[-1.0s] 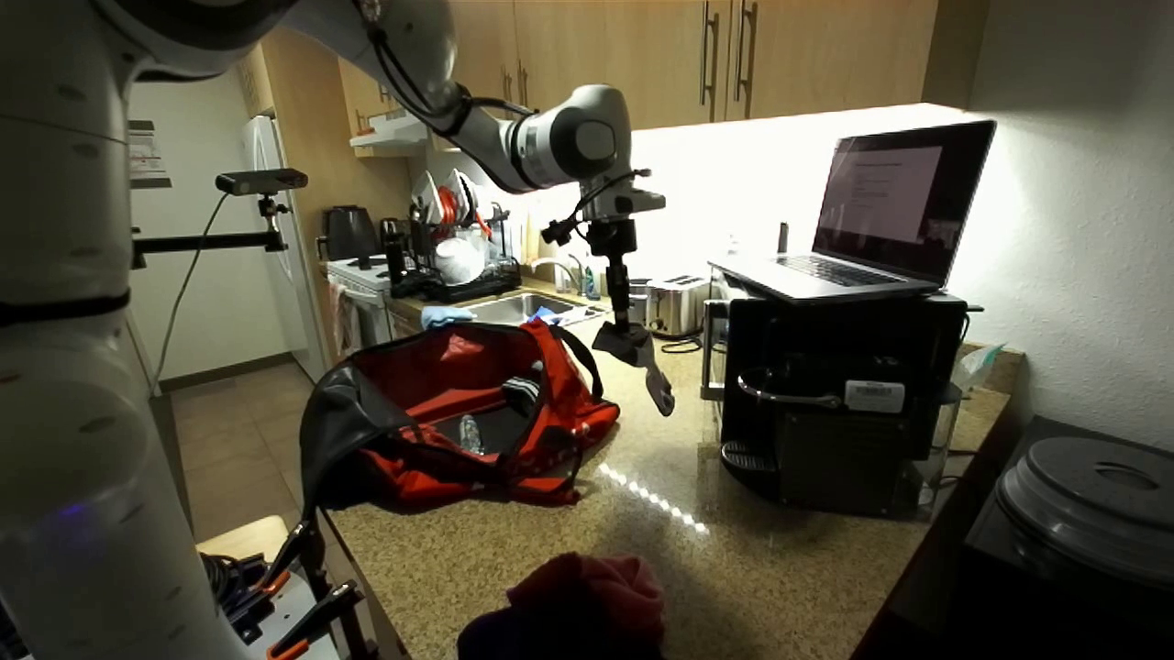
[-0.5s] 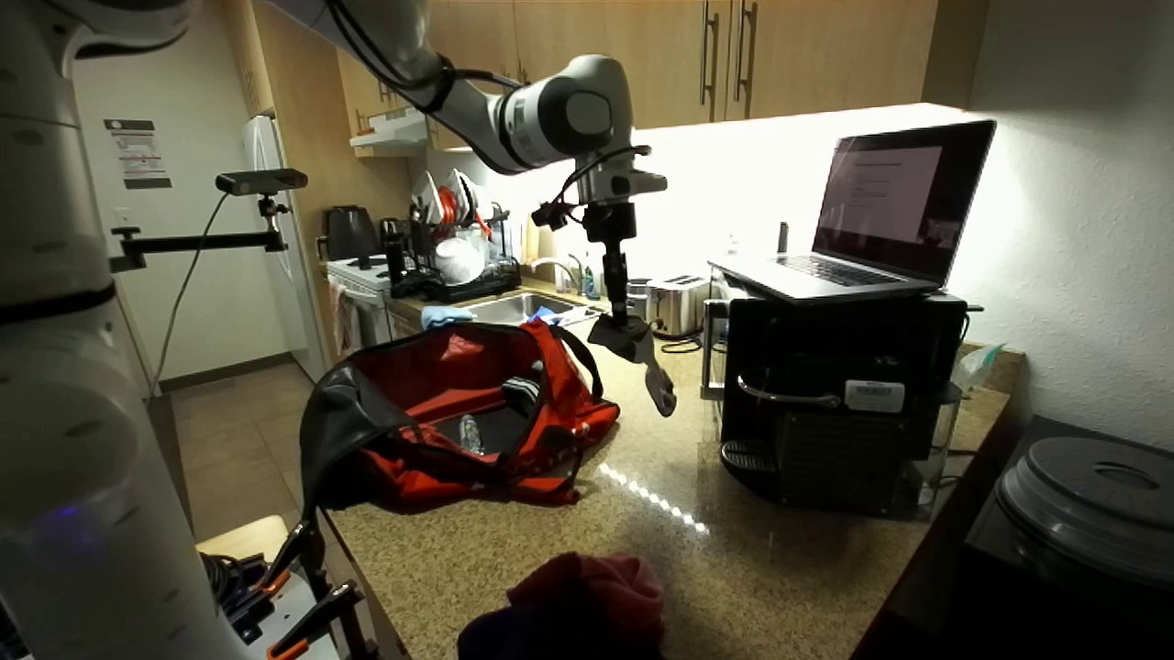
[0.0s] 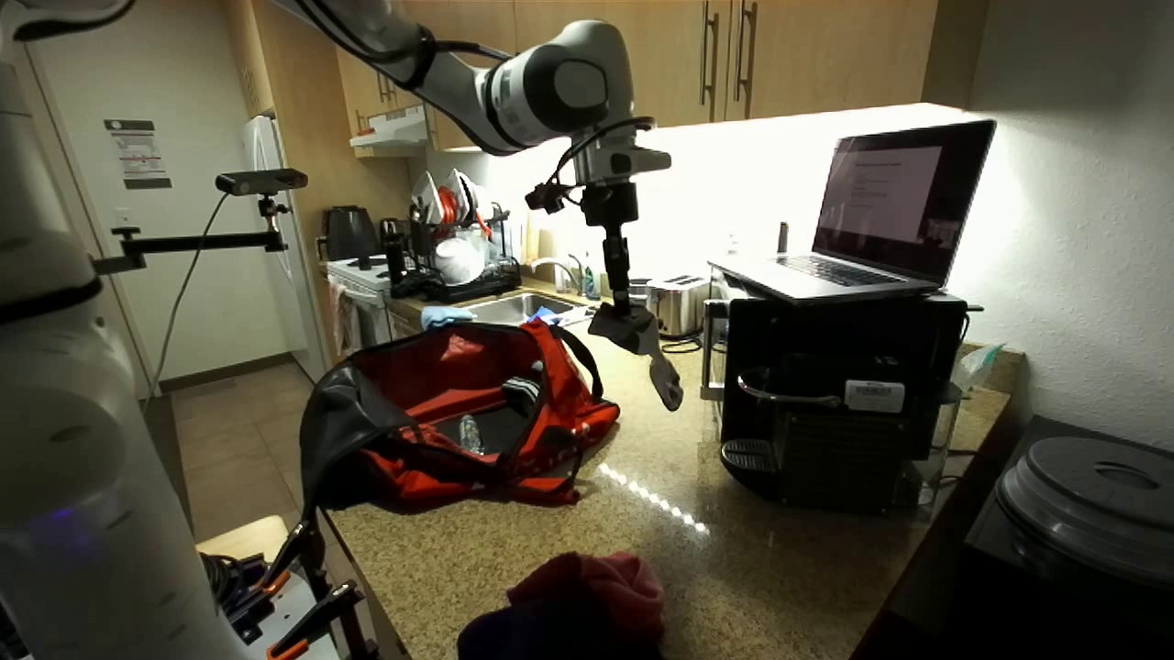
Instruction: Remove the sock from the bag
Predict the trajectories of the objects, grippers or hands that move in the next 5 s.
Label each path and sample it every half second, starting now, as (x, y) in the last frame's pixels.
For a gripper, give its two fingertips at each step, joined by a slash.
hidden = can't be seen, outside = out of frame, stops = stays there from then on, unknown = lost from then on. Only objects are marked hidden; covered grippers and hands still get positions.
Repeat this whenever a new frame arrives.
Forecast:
gray sock: (637, 345) (631, 345) (626, 352) (641, 379) (645, 420) (658, 449) (674, 474) (683, 484) (687, 501) (673, 536) (670, 543)
gripper: (623, 315)/(623, 314) (620, 315)/(620, 315) (617, 317)/(616, 317) (634, 335)/(632, 334) (641, 379)/(638, 378) (653, 409)/(651, 408) (675, 435)/(672, 434) (687, 444)/(684, 443) (684, 468)/(682, 466) (667, 507)/(665, 505) (667, 508)/(665, 506)

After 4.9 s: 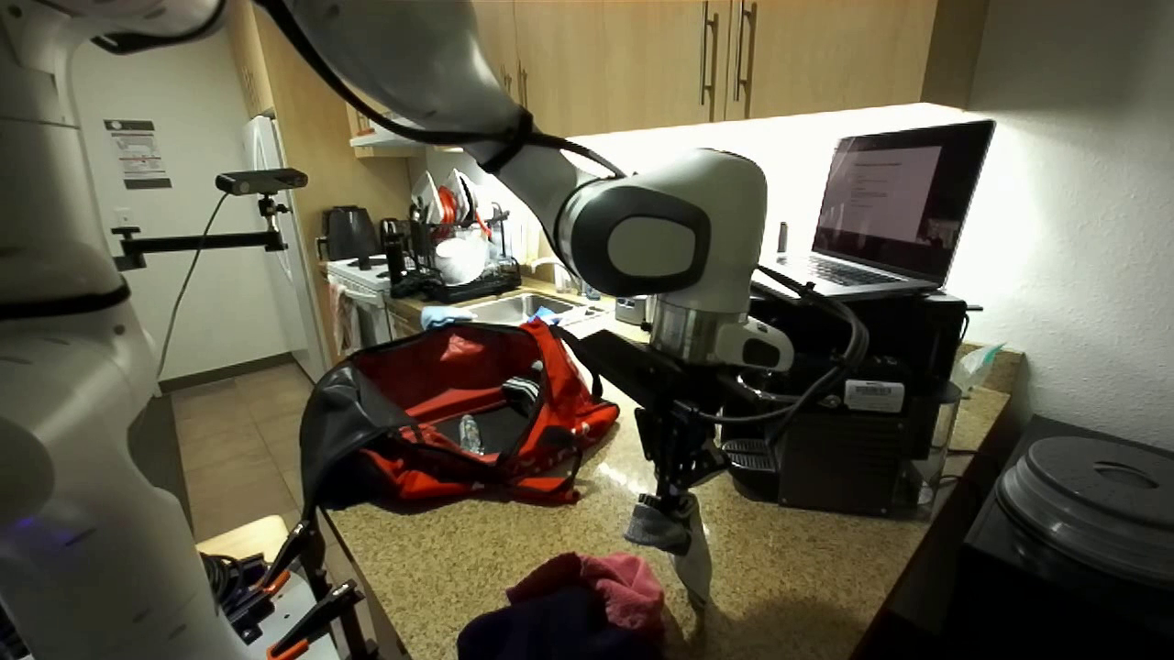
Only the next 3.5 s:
gray sock: (671, 539) (661, 572) (655, 592) stops
gripper: (667, 508)/(665, 506) (668, 504)/(656, 492) (638, 446)/(608, 422) (625, 417)/(593, 389) (602, 407)/(569, 383) (581, 397)/(548, 375) (567, 385)/(529, 360) (564, 385)/(525, 360)

